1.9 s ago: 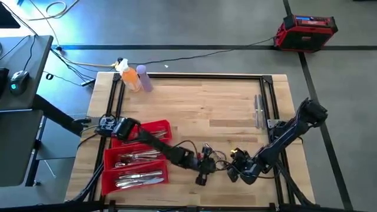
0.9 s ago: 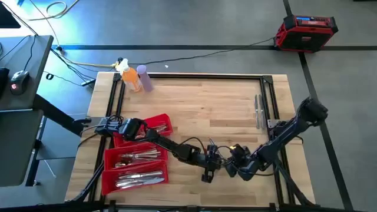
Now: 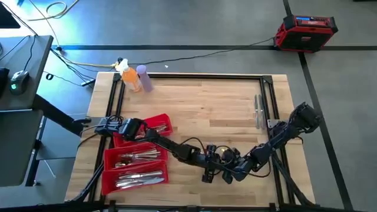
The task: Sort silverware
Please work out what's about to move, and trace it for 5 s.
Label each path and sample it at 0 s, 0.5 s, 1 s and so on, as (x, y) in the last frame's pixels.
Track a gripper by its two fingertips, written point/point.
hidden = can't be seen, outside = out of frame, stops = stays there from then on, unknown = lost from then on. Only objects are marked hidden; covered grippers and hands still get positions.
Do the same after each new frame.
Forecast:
silver table knife: (216, 158) (214, 161) (211, 161) (207, 161) (194, 163) (152, 174) (135, 178) (138, 177) stops
left gripper: (216, 156)/(216, 161) (209, 157)/(206, 165) (205, 154)/(202, 165) (202, 157)/(201, 163) (194, 161)/(194, 165) (151, 172)/(151, 176) (131, 177)/(131, 180) (127, 177)/(127, 181) (122, 178)/(123, 182) (120, 180)/(121, 185) (128, 177)/(129, 189)
right gripper: (218, 158)/(217, 163) (219, 161)/(218, 165) (220, 162)/(219, 167) (218, 164)/(217, 170) (208, 178)/(209, 186) (224, 185)/(224, 194) (223, 183)/(223, 192) (201, 165)/(201, 174) (182, 135)/(181, 141) (173, 128)/(172, 131) (172, 131)/(172, 135)

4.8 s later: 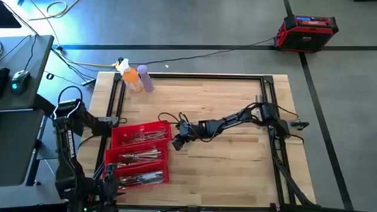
left gripper: (125, 181)/(125, 193) (133, 170)/(135, 183) (139, 165)/(140, 177) (144, 163)/(145, 175) (159, 155)/(160, 164) (172, 148)/(172, 156) (173, 150)/(174, 157) stops
right gripper: (172, 133)/(171, 137) (173, 128)/(173, 132) (173, 128)/(172, 131) (184, 130)/(184, 134) (214, 125)/(215, 130) (233, 121)/(235, 127) (236, 119)/(239, 125) (240, 117)/(247, 121) (248, 115)/(255, 118) stops

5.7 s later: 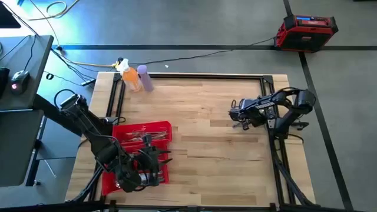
silver table knife: hidden hidden hidden hidden hidden hidden (215, 142) (213, 146) (211, 149) stops
left gripper: (171, 151)/(173, 159) (172, 151)/(173, 159) (172, 151)/(173, 158) (172, 151)/(173, 158) (172, 151)/(173, 159) (172, 151)/(173, 159) (175, 151)/(176, 159) (189, 149)/(189, 158) (202, 147)/(202, 157) (210, 144)/(209, 153) (212, 145)/(212, 152)
right gripper: (250, 115)/(256, 118) (249, 117)/(254, 120) (245, 119)/(249, 121) (233, 122)/(236, 125) (226, 128)/(229, 130) (220, 133)/(223, 135) (215, 138)/(218, 140) (214, 140)/(216, 143) (213, 142)/(215, 145) stops

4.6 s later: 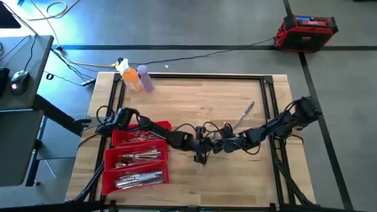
silver table knife: (211, 148) (213, 151) (213, 151) (213, 156) (211, 154) hidden hidden hidden hidden hidden (203, 147)
left gripper: (211, 143)/(210, 153) (213, 146)/(212, 151) (212, 149)/(211, 153) (208, 154)/(207, 157) (206, 152)/(205, 156) (206, 150)/(206, 154) (208, 150)/(207, 154) (209, 150)/(209, 154) (210, 149)/(209, 153) (207, 151)/(206, 155) (206, 151)/(206, 154)
right gripper: (212, 143)/(214, 146) (211, 144)/(214, 147) (213, 146)/(214, 150) (223, 149)/(223, 155) (226, 151)/(226, 157) (222, 152)/(223, 157) (217, 153)/(218, 158) (212, 154)/(212, 159) stops

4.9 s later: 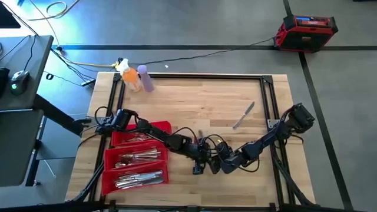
silver table knife: (203, 147) hidden hidden hidden (205, 157) (205, 157) (204, 158) hidden (138, 178) stops
left gripper: (206, 151)/(206, 154) (206, 151)/(206, 155) (206, 152)/(206, 155) (206, 152)/(205, 156) (202, 150)/(200, 160) (199, 150)/(196, 161) (195, 155)/(194, 159) (178, 159)/(177, 162) (148, 171)/(148, 175) (141, 169)/(142, 178) (161, 156)/(164, 165)
right gripper: (211, 155)/(212, 160) (211, 156)/(212, 160) (212, 158)/(212, 162) (213, 158)/(213, 163) (213, 158)/(213, 163) (213, 158)/(213, 163) (214, 161)/(215, 169) (219, 172)/(220, 180) (222, 169)/(223, 177) (225, 148)/(222, 154) (231, 129)/(231, 132)

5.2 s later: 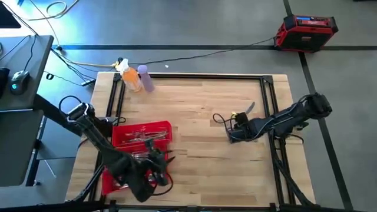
silver table knife: (244, 115) (223, 138) (221, 142) (218, 146) (216, 149) hidden (209, 158) hidden hidden hidden hidden
left gripper: (173, 151)/(176, 157) (181, 150)/(183, 155) (188, 151)/(188, 159) (194, 153)/(193, 162) (199, 154)/(198, 164) (201, 152)/(199, 162) (202, 151)/(200, 160) (203, 152)/(202, 159) (204, 152)/(203, 158) (204, 153)/(202, 158) (200, 151)/(197, 163)
right gripper: (235, 125)/(238, 128) (220, 142)/(223, 144) (218, 144)/(221, 147) (217, 146)/(219, 149) (216, 148)/(217, 151) (216, 152)/(217, 155) (215, 155)/(215, 160) (213, 156)/(213, 160) (211, 156)/(211, 160) stops

